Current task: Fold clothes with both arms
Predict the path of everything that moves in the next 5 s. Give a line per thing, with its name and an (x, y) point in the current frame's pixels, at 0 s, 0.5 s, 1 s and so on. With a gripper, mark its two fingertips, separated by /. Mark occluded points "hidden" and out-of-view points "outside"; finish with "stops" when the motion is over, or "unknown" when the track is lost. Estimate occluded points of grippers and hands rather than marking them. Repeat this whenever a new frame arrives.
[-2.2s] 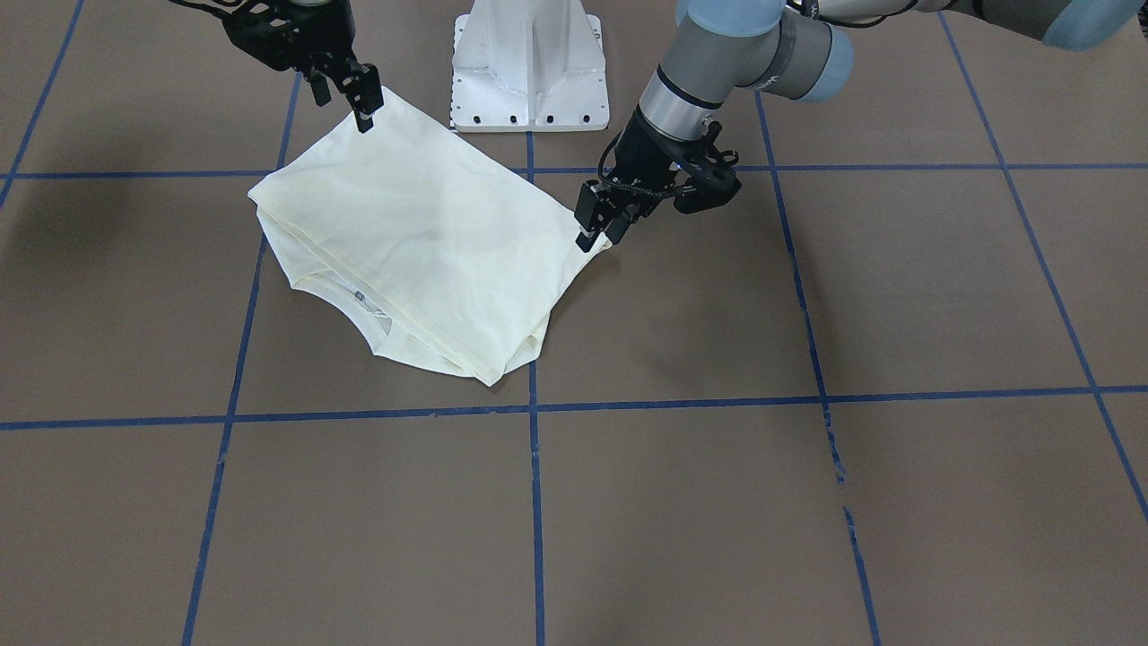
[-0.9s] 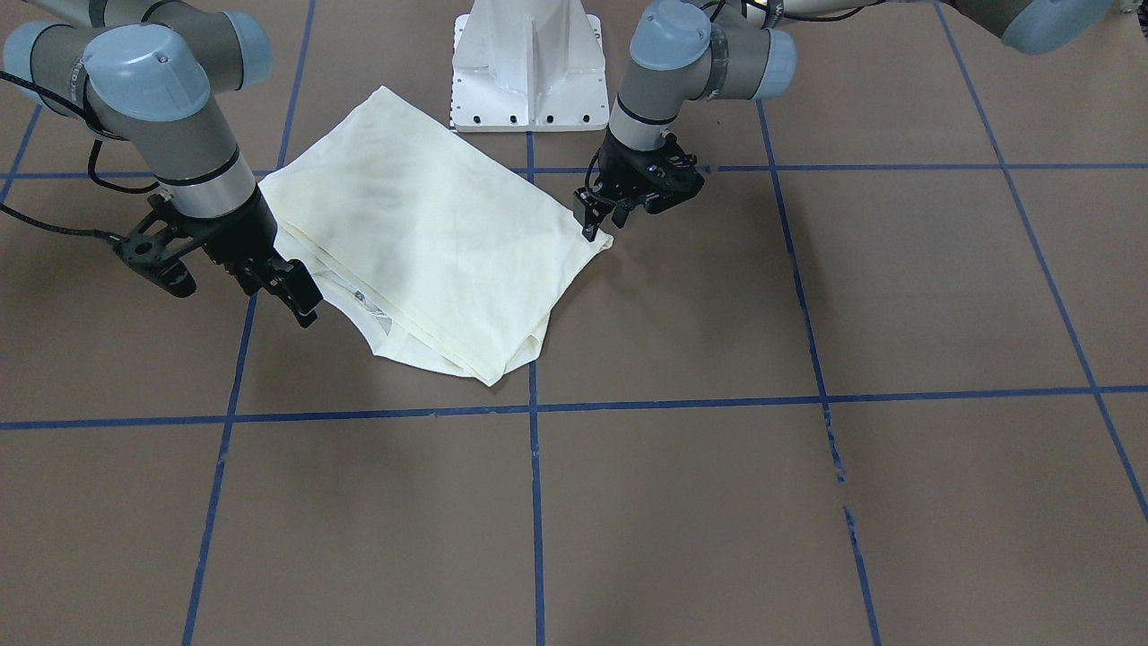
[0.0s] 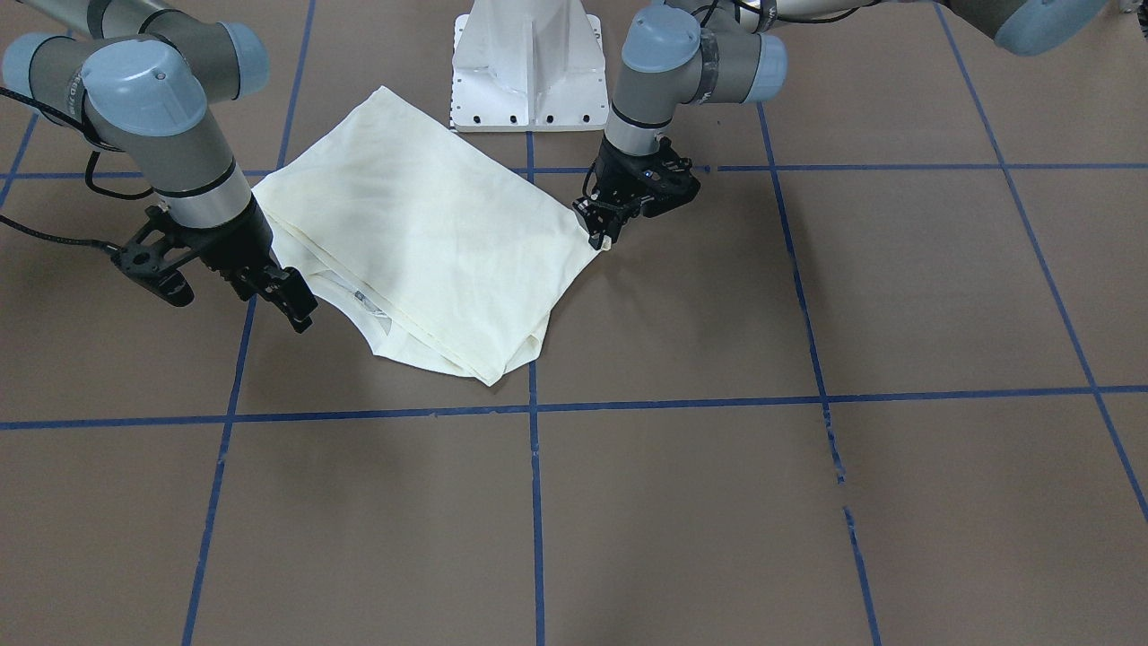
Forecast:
cream T-shirt: (423, 240) (436, 248) (488, 309) (542, 374) (548, 380) (553, 386) stops
robot's left gripper: (612, 241)/(590, 250) (614, 260)/(612, 261) (676, 359)/(675, 360) (662, 504)/(660, 505) (671, 518)/(650, 528) (683, 482)/(662, 490) (684, 476)/(661, 484) (687, 474)/(664, 483) stops
robot's right gripper: (304, 327)/(253, 298) (305, 330)/(254, 301) (314, 329)/(263, 302) (344, 318)/(293, 297) (426, 281)/(378, 261) (482, 243)/(438, 226) (508, 243)/(466, 226) (499, 252)/(458, 234) stops

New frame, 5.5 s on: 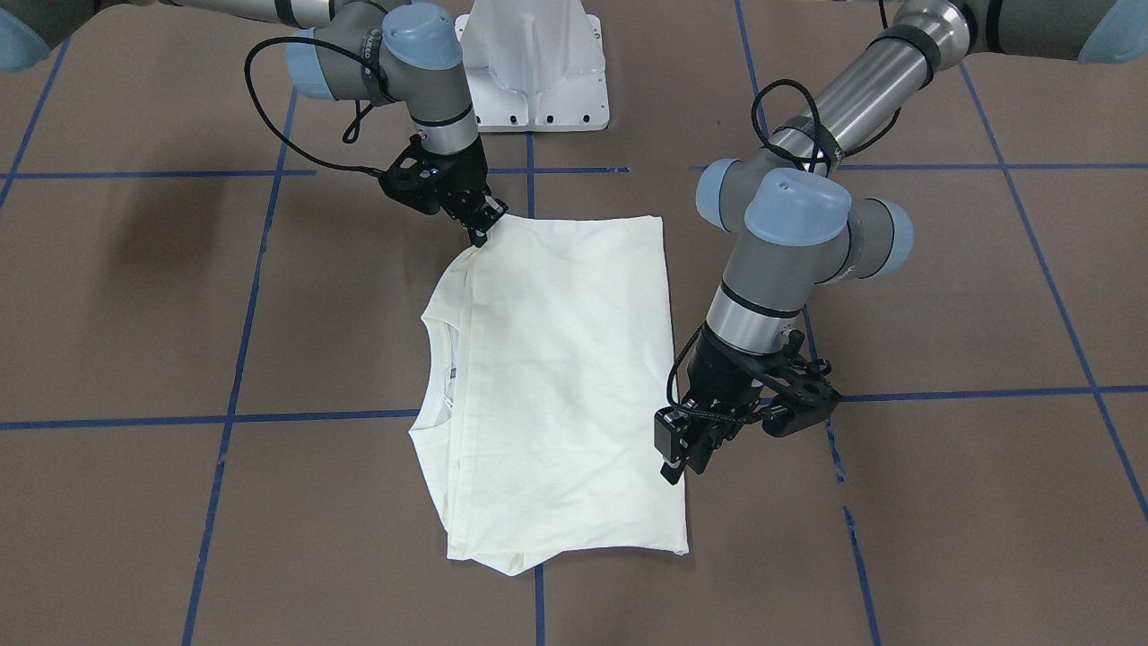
cream T-shirt: (556, 389) (554, 386) (552, 383) (551, 380) (551, 380) (551, 380) (551, 380) (551, 380) (549, 375) (544, 364) (540, 353)
robot's left gripper: (692, 470)/(668, 480) (672, 419)/(650, 427) (641, 296)/(621, 302) (648, 241)/(629, 250) (651, 214)/(630, 226) (646, 205)/(625, 217) (649, 206)/(627, 219) (648, 207)/(627, 219) (648, 210)/(628, 221) (635, 215)/(635, 216) (626, 195)/(626, 195)
robot's right gripper: (480, 245)/(479, 245) (468, 231)/(467, 231) (458, 224)/(457, 223) stops

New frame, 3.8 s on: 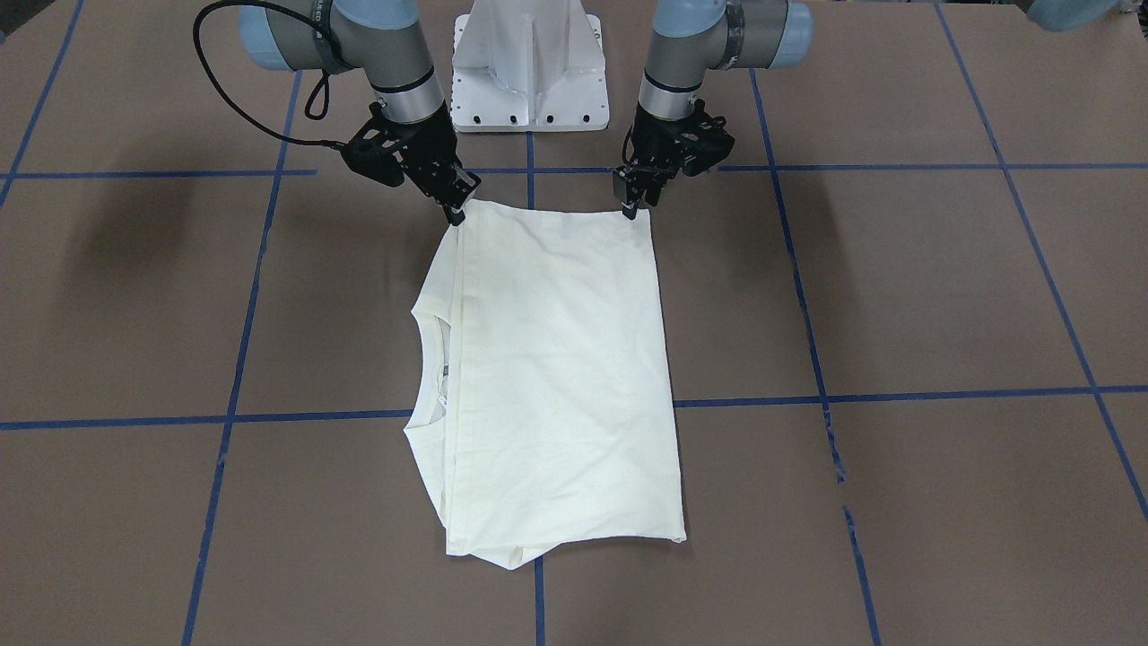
cream T-shirt: (551, 380) (546, 369) (542, 358) (538, 348) (537, 347) (537, 347) (537, 349) (540, 363) (543, 377) (542, 389) (541, 390)
robot's left gripper: (648, 207)/(628, 219) (641, 214)/(631, 220) (634, 211)/(633, 212) (613, 155)/(613, 155) (607, 110)/(606, 110) (621, 200)/(621, 201) (646, 309)/(645, 309) (652, 369)/(651, 369) (662, 394)/(661, 395) (661, 409)/(661, 409) (657, 439)/(652, 441)
robot's right gripper: (458, 224)/(457, 223) (457, 224)/(456, 224) (457, 224)/(456, 223) (444, 188)/(443, 188) (431, 157)/(430, 157) (435, 257)/(435, 256) (451, 344)/(450, 343) (458, 398)/(458, 397) (451, 410)/(450, 410) (445, 414)/(444, 413) (444, 422)/(433, 413)

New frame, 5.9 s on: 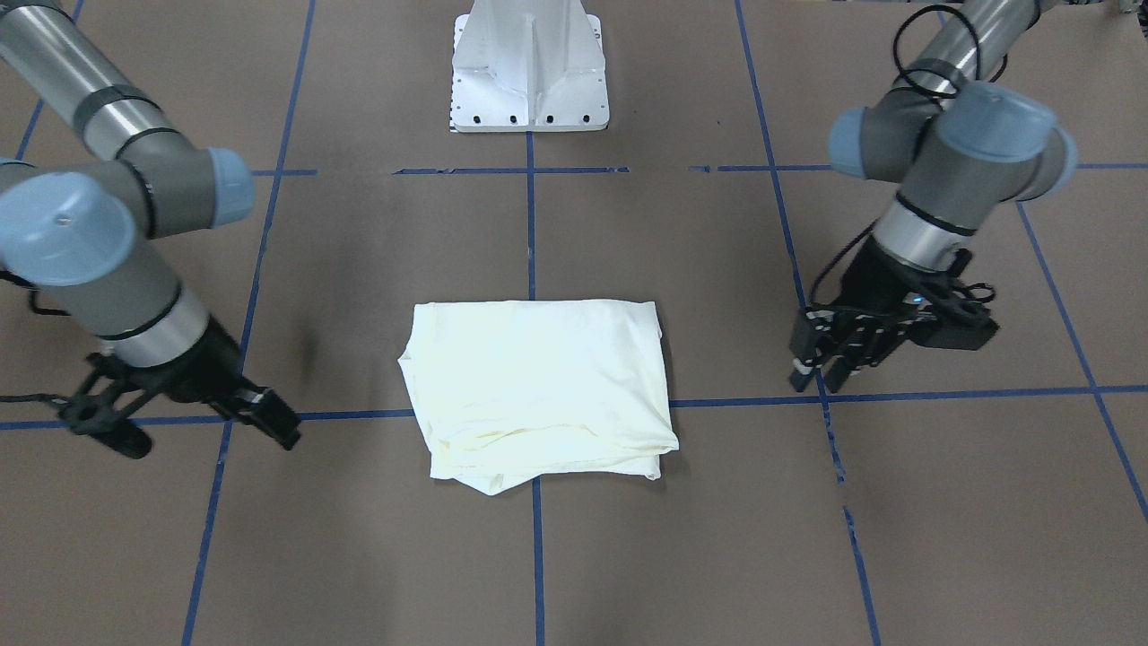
robot's left gripper: (827, 390)/(796, 389) (1097, 346)/(1050, 333) outside outside outside outside outside outside outside outside outside
robot's right gripper: (292, 441)/(236, 415) (25, 412)/outside outside outside outside outside outside outside outside outside outside

